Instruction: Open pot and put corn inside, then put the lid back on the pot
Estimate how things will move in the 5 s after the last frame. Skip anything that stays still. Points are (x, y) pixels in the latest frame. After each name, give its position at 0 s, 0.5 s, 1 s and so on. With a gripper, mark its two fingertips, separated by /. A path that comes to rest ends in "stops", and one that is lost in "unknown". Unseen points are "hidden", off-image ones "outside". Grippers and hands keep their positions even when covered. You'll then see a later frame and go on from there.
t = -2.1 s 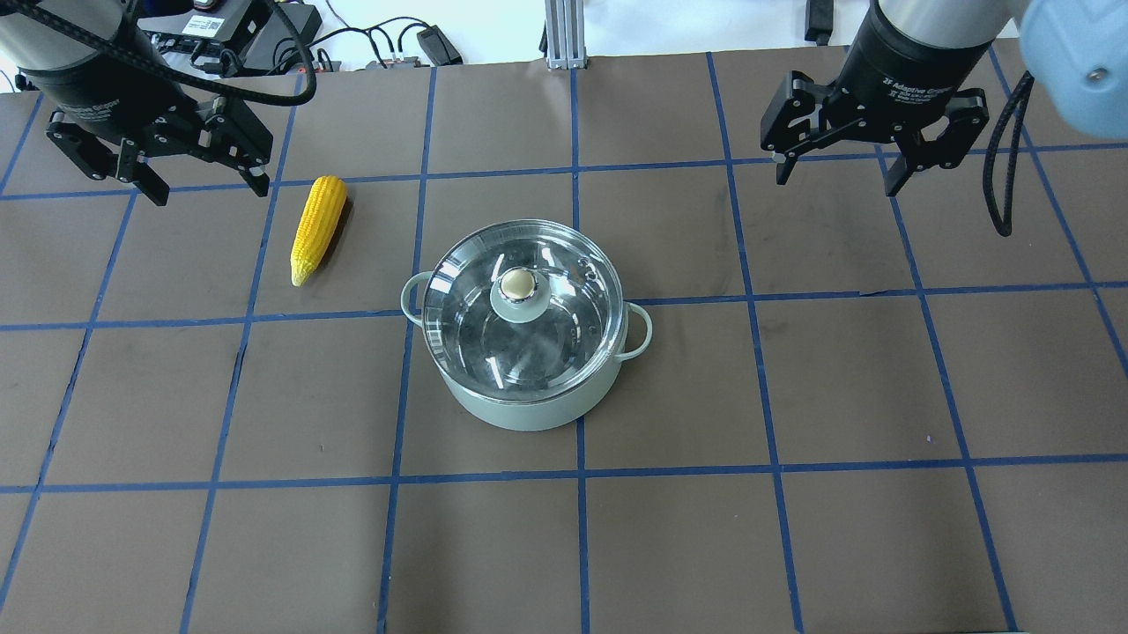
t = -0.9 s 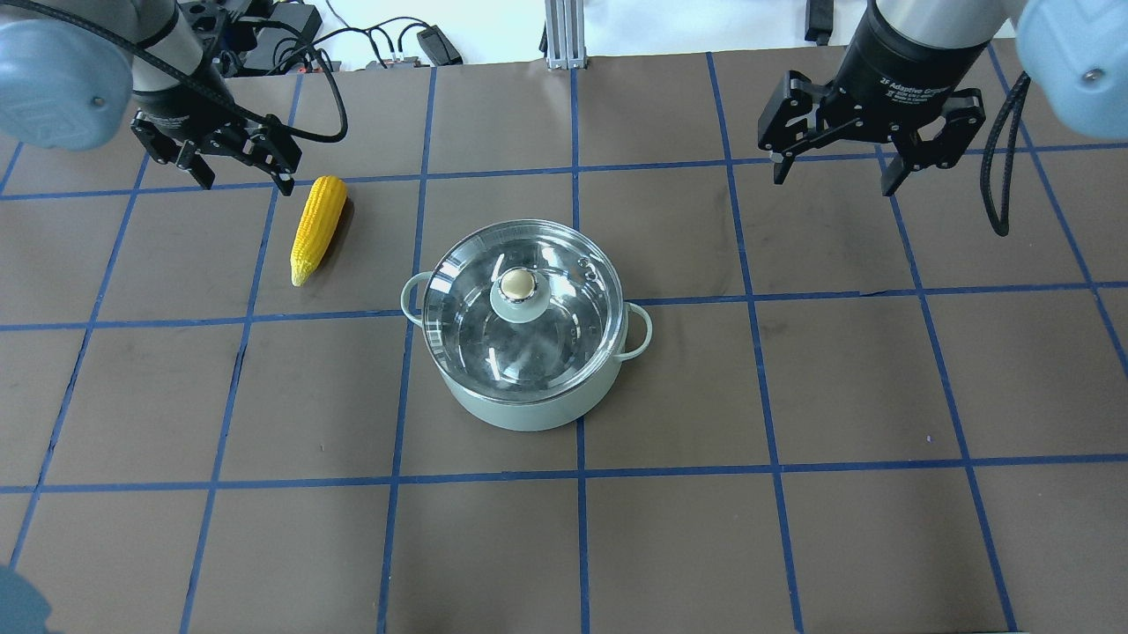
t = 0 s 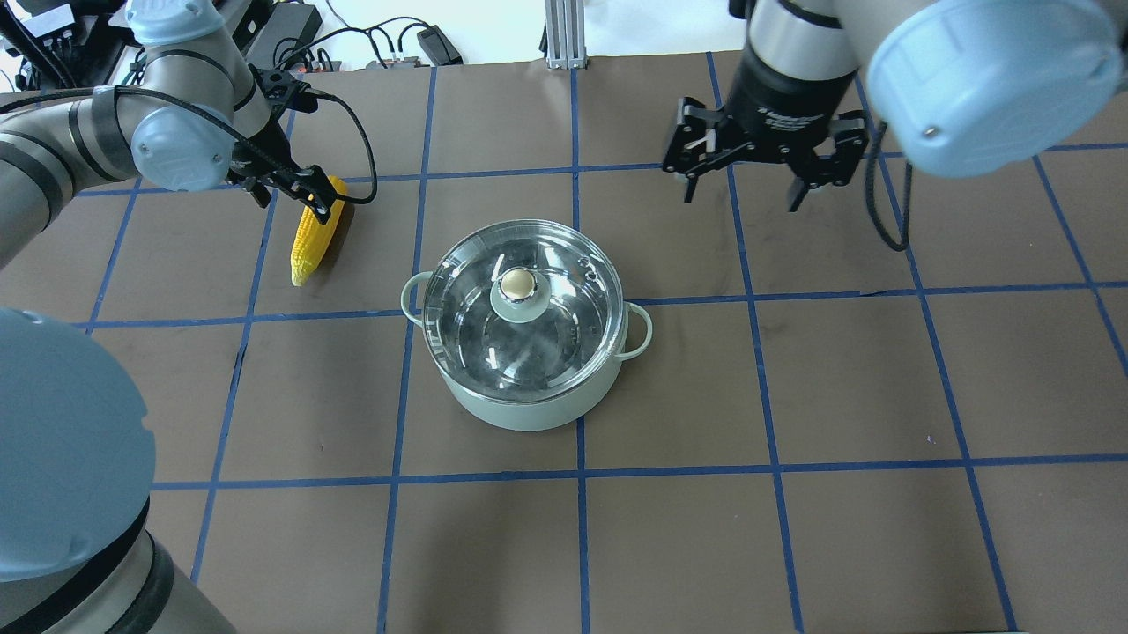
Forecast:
yellow corn cob: (317, 229) (319, 230) (321, 230) (322, 227) (316, 213) (282, 190) (254, 177) (297, 190) (414, 222) (475, 289) (506, 306)
glass pot lid with knob: (522, 308) (522, 308) (522, 308) (522, 308) (521, 308) (537, 291) (634, 252) (749, 227) (779, 231) stops
robot's left gripper: (259, 210)/(315, 224) (276, 221)/(328, 235) (292, 238)/(341, 251) (304, 247)/(337, 256) (298, 234)/(321, 240) (266, 213)/(289, 219) (234, 207)/(256, 210) (273, 210)/(299, 209) (399, 248)/(426, 248) (460, 315)/(485, 315) (488, 328)/(512, 329)
robot's right gripper: (691, 196)/(787, 205) (521, 239)/(602, 252) (487, 274)/(558, 285) (494, 281)/(552, 290) (504, 283)/(542, 288) (506, 266)/(546, 272) (614, 207)/(660, 212) (748, 188)/(798, 189) (762, 193)/(813, 193) stops

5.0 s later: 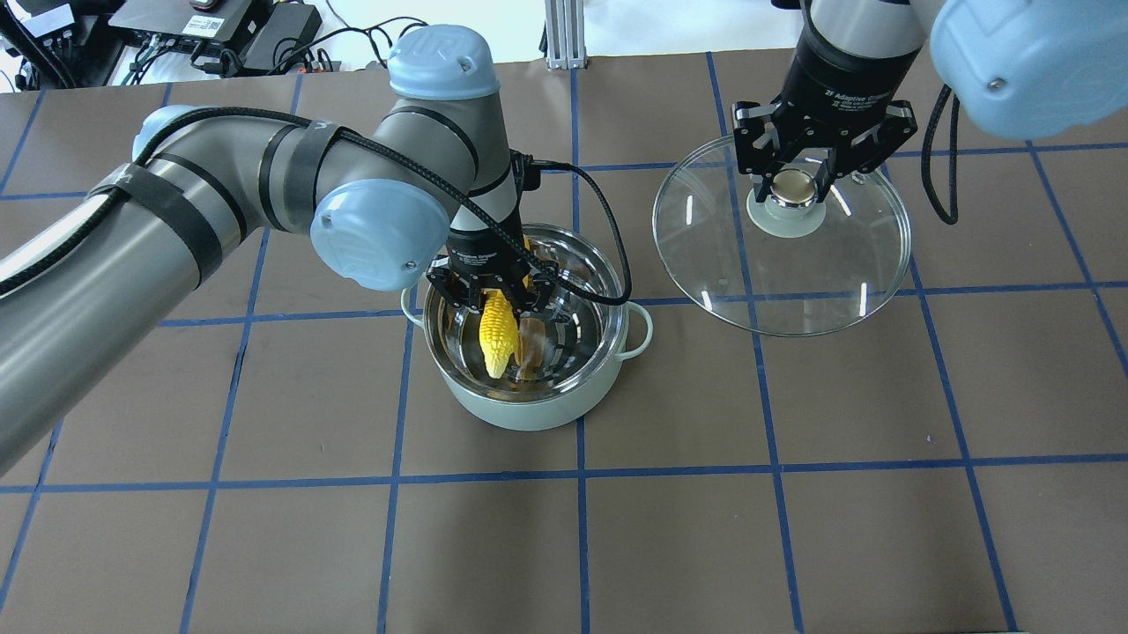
yellow corn cob: (506, 306) (512, 308) (518, 311) (522, 324) stops
glass pot lid with knob: (782, 232) (782, 233) (781, 234) (780, 235) (778, 237) (722, 247) (615, 272) (529, 300) (519, 307) stops
robot's left gripper: (488, 328)/(512, 329) (502, 328)/(525, 329) (494, 327)/(534, 329) (464, 308)/(536, 312) (362, 229)/(439, 232) (221, 166)/(307, 169) (186, 155)/(278, 162) stops
robot's right gripper: (763, 196)/(813, 196) (763, 197)/(813, 197) (762, 197)/(813, 198) (761, 197)/(811, 197) (761, 197)/(811, 198) (731, 205)/(781, 206) (590, 233)/(635, 239) (503, 271)/(544, 279) (500, 277)/(540, 285) stops

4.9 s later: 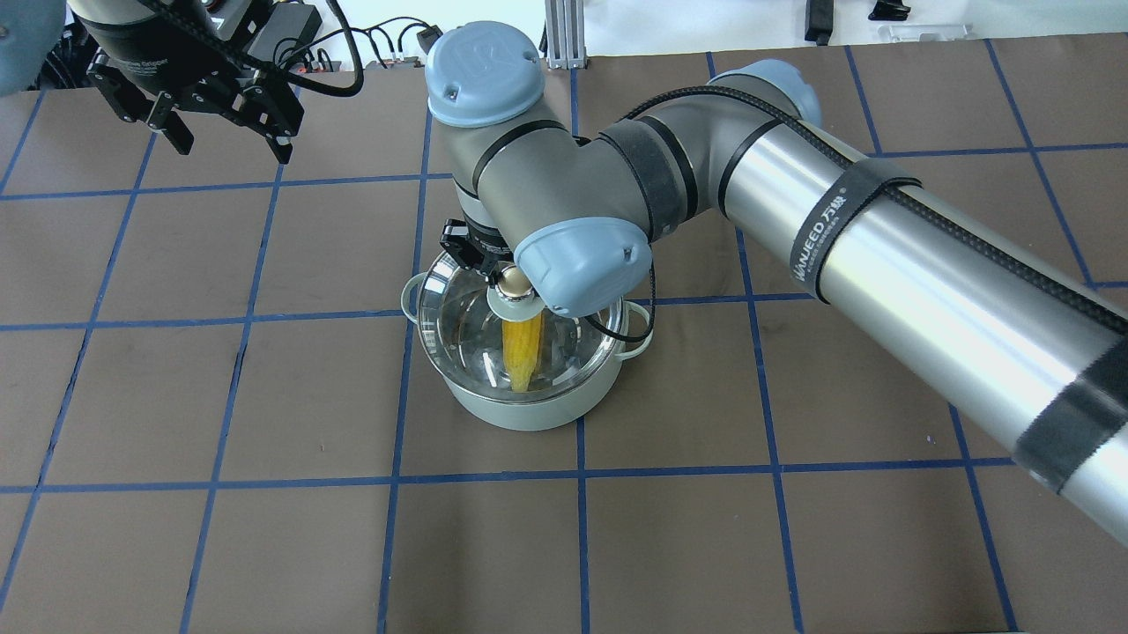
robot's left gripper: (185, 154)/(278, 161) (186, 155)/(278, 163) (187, 160)/(280, 167) (188, 162)/(280, 170) (189, 164)/(281, 172) (190, 166)/(282, 174) (192, 168)/(284, 175) (201, 170)/(294, 170) (210, 173)/(303, 168) (207, 178)/(300, 174) (206, 196)/(300, 191)
robot's right gripper: (500, 282)/(539, 289) (500, 282)/(539, 290) (500, 284)/(539, 291) (503, 283)/(542, 290) (503, 281)/(542, 288) (502, 236)/(579, 252) (632, 168)/(722, 186) (736, 148)/(834, 169) (742, 157)/(840, 177) stops

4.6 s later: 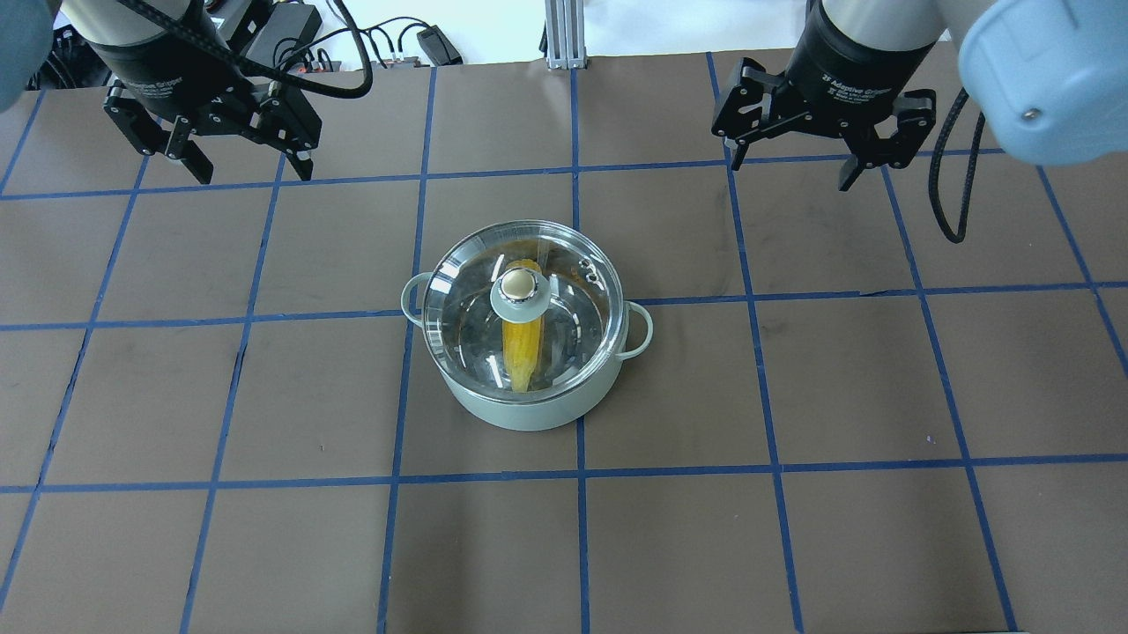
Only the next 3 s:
robot's right gripper: (739, 164)/(838, 183) (737, 166)/(835, 185) (732, 167)/(830, 187) (732, 169)/(829, 189) (730, 170)/(827, 190) (693, 185)/(787, 203) (690, 189)/(784, 206)

